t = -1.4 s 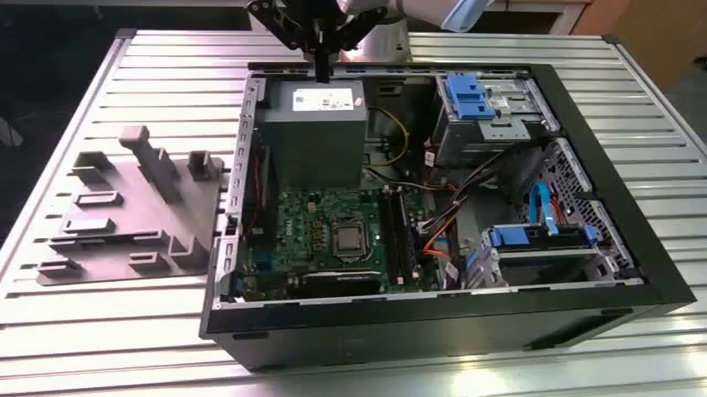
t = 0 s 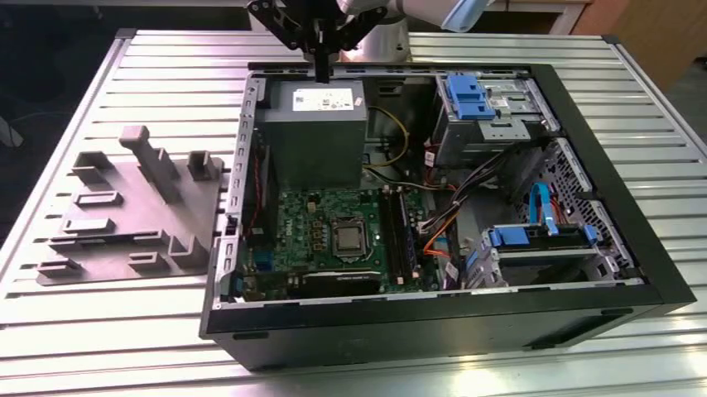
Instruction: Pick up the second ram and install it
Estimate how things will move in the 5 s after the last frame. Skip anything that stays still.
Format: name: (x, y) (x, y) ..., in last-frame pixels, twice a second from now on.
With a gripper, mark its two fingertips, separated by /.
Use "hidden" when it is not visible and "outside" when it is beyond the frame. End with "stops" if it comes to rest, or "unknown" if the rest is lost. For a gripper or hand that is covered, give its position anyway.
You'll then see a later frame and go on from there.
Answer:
gripper: (320, 96)/(320, 96) (315, 96)/(315, 96) (308, 97)/(308, 97) (297, 97)/(297, 97) (284, 97)/(284, 97) (277, 98)/(276, 98) (269, 98)/(268, 98) (262, 99)/(262, 99) (256, 99)/(256, 99) (249, 99)/(249, 99) (242, 100)/(242, 100)

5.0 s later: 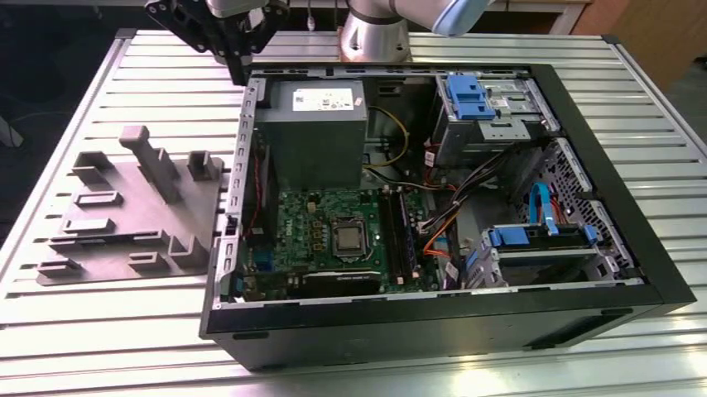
gripper: (242, 100)/(242, 100) (234, 101)/(233, 101) (221, 101)/(221, 101) (206, 102)/(206, 102) (190, 103)/(190, 103) (177, 104)/(177, 104) (164, 106)/(164, 106) (154, 109)/(154, 109) (146, 112)/(146, 112) (139, 115)/(138, 115) (134, 118)/(134, 118)

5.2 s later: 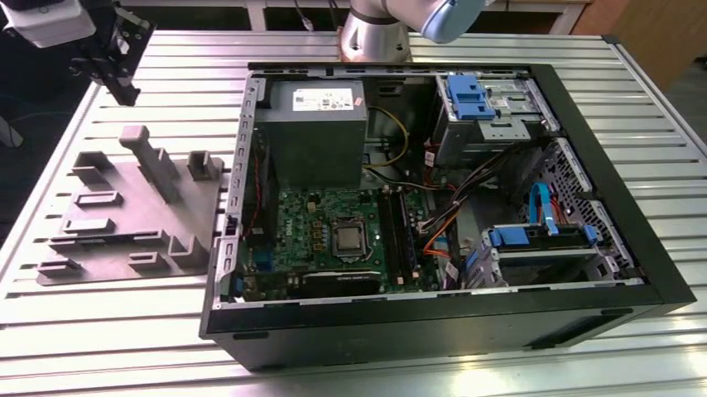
gripper: (133, 119)/(133, 119) (128, 123)/(128, 123) (122, 126)/(122, 126) (116, 128)/(116, 128) (110, 132)/(110, 132) (104, 138)/(103, 138) (97, 145)/(97, 145) (89, 151)/(88, 151) (82, 158)/(82, 158) (76, 165)/(76, 165) (75, 172)/(74, 172)

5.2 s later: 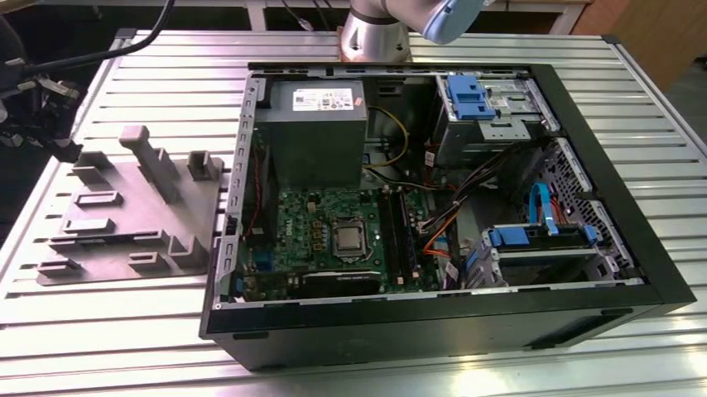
gripper: (75, 175)/(75, 175) (77, 181)/(76, 181) (79, 188)/(78, 188) (81, 193)/(81, 193) (83, 198)/(83, 198) (83, 200)/(83, 200) (83, 204)/(83, 204) stops

